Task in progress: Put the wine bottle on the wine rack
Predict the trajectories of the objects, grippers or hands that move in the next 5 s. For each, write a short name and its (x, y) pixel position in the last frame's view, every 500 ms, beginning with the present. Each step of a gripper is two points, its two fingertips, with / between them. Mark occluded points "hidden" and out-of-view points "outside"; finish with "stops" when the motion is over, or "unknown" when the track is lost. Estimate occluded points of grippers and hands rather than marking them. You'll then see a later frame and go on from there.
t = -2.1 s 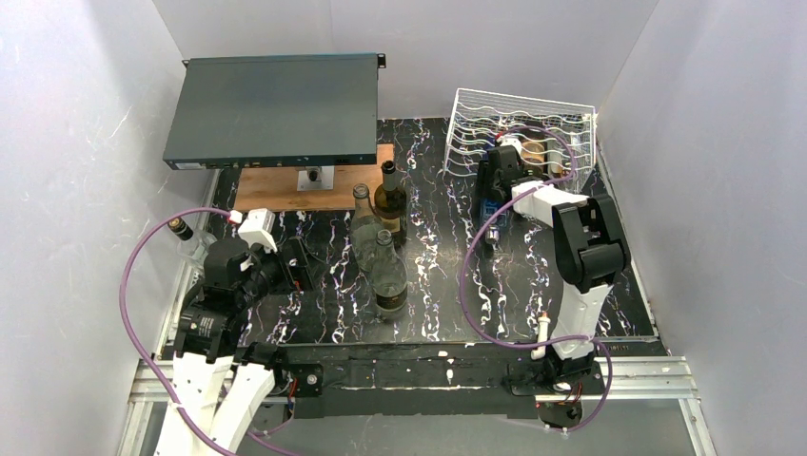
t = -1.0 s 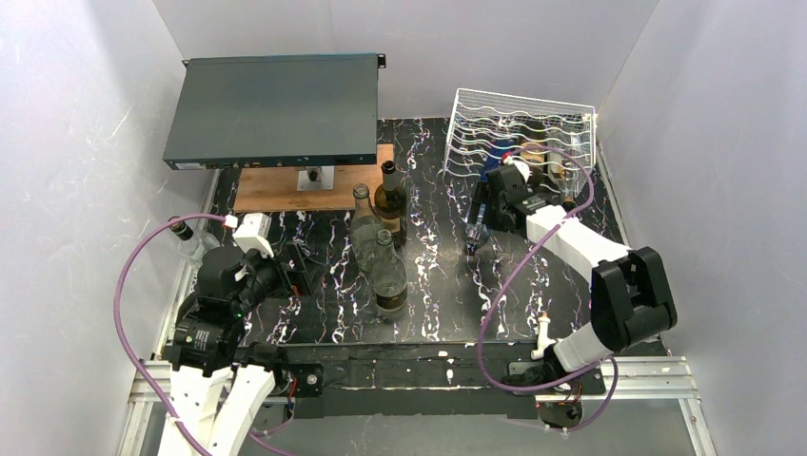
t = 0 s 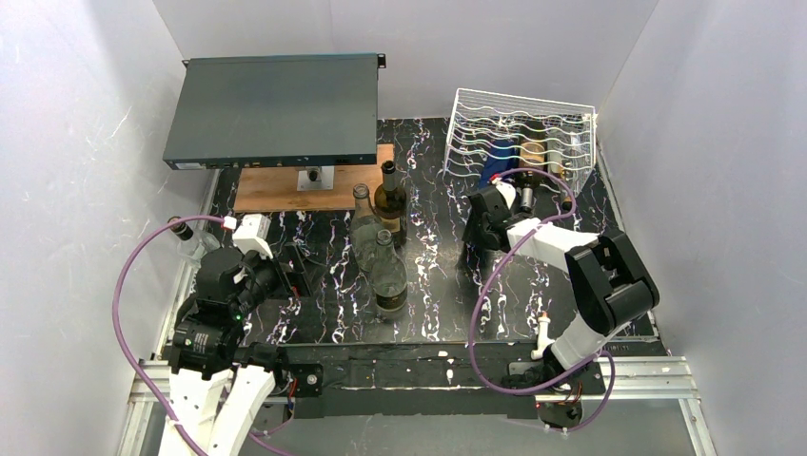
blue glass bottle: (493, 179) (494, 174) (496, 162) (496, 155) (497, 151) (497, 149) (499, 147) (501, 146) (500, 147) stops
right gripper: (467, 243)/(482, 248) (472, 238)/(487, 241) (478, 221)/(493, 222) (483, 211)/(497, 213) (482, 207)/(495, 209) (480, 207)/(494, 211) (480, 202)/(495, 207) (484, 191)/(501, 197) (488, 175)/(510, 184) (481, 159)/(504, 165) (474, 144)/(498, 147)

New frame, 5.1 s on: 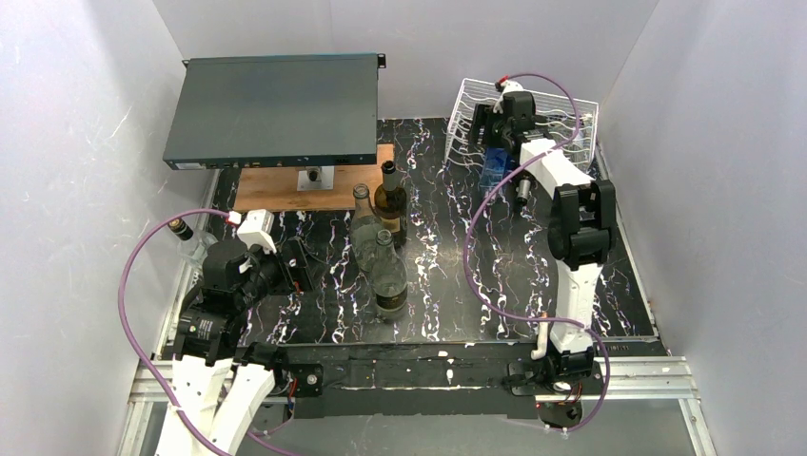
clear bottle with label: (388, 278) (388, 278) (388, 278) (388, 278) (388, 278) (388, 278) (389, 277) (391, 272) (439, 236) (448, 209) (441, 186)
right gripper: (473, 140)/(497, 142) (469, 151)/(494, 154) (465, 152)/(493, 159) (435, 196)/(464, 209) (393, 249)/(418, 266) (376, 253)/(395, 275) (375, 245)/(390, 268) (380, 238)/(393, 255) (434, 200)/(448, 207) (447, 172)/(461, 176) (439, 155)/(452, 159)

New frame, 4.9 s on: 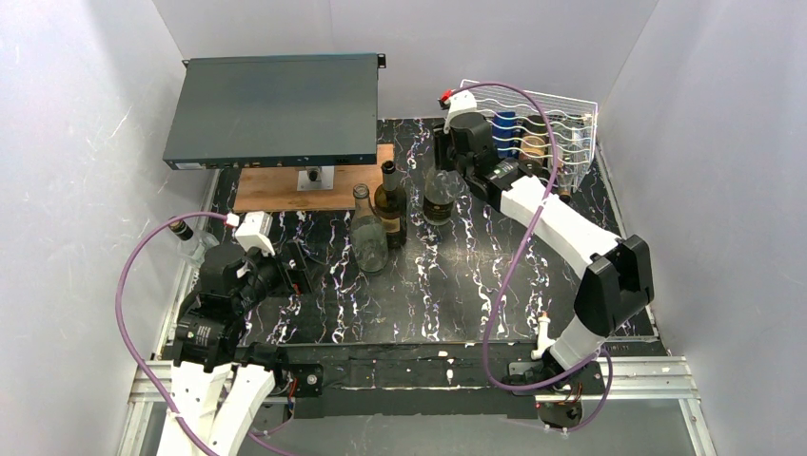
clear bottle with label: (440, 184) (442, 191) (449, 204) (449, 210) (443, 221) (442, 232) (431, 235) (432, 231) (432, 229) (433, 224) (443, 216)
right gripper: (436, 151)/(450, 155) (446, 166)/(459, 172) (458, 187)/(469, 197) (465, 204)/(472, 218) (469, 235)/(468, 251) (465, 245)/(461, 263) (460, 255)/(452, 278) (456, 260)/(445, 278) (453, 258)/(440, 273) (449, 251)/(433, 263) (454, 236)/(438, 249)

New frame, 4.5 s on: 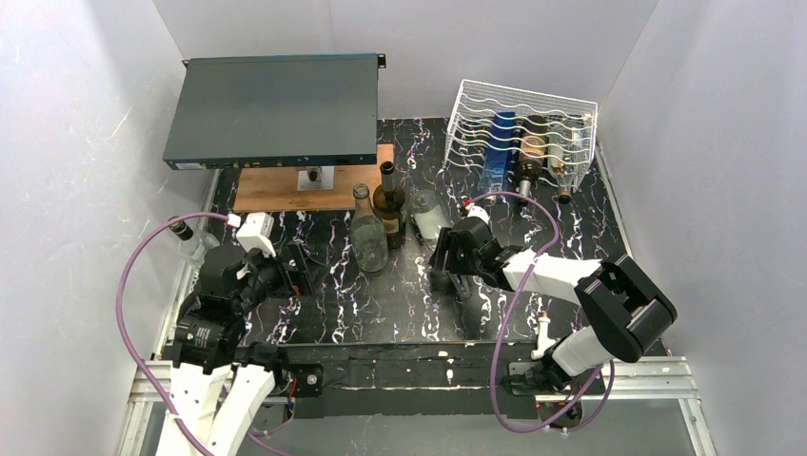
clear bottle with label: (432, 224) (443, 217) (453, 209) (448, 198) (450, 188) (458, 177) (462, 171) (464, 167) stops
right gripper: (449, 252)/(432, 265) (453, 238)/(437, 250) (458, 223)/(443, 236) (454, 212)/(438, 223) (456, 203)/(440, 214) (463, 193)/(448, 204) (467, 189)/(451, 199) (466, 187)/(451, 197) (460, 184)/(447, 195) (455, 183)/(438, 191) (455, 183)/(437, 189)

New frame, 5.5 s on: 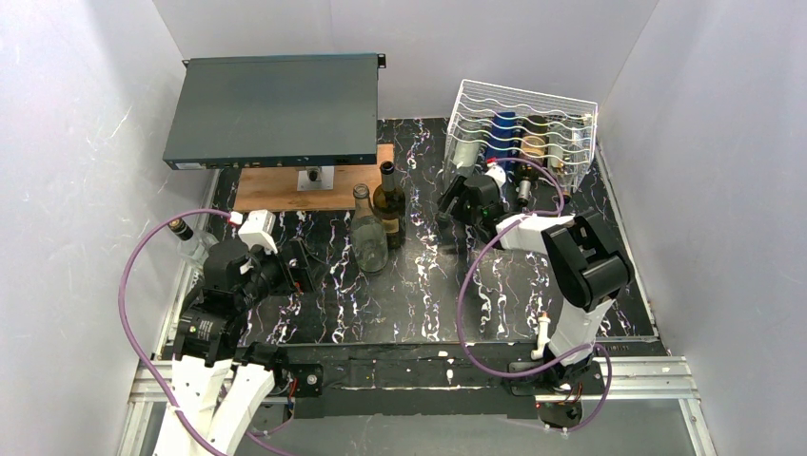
clear bottle with label: (462, 161) (463, 159) (465, 151) (468, 141) stops
right gripper: (455, 193)/(439, 205) (449, 200)/(436, 210) (455, 192)/(442, 201) (463, 179)/(451, 187) (460, 177)/(447, 184) (459, 184)/(442, 195) (456, 202)/(437, 213) (414, 204)/(396, 218) (394, 172)/(378, 190) (388, 167)/(378, 183) (386, 165)/(375, 174)

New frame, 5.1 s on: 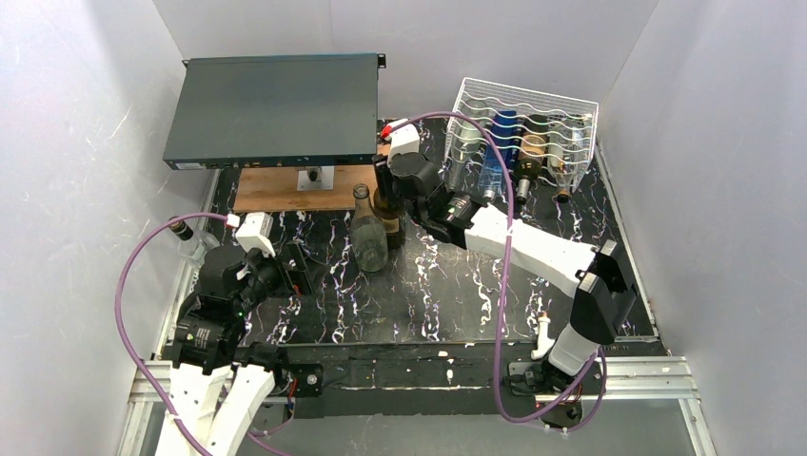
dark wine bottle with brown label: (388, 208) (415, 204) (437, 207) (442, 209) (443, 208) (442, 209) (440, 210) (440, 209) (438, 207) (439, 208) (444, 217)
right gripper: (386, 165)/(375, 173) (426, 164)/(415, 169) (463, 187)/(455, 199) (473, 215)/(464, 227) (474, 239)/(464, 247) (469, 249)/(458, 255) (464, 250)/(452, 255) (458, 245)/(444, 251) (452, 236)/(437, 242) (455, 237)/(440, 246) (463, 244)/(449, 261)

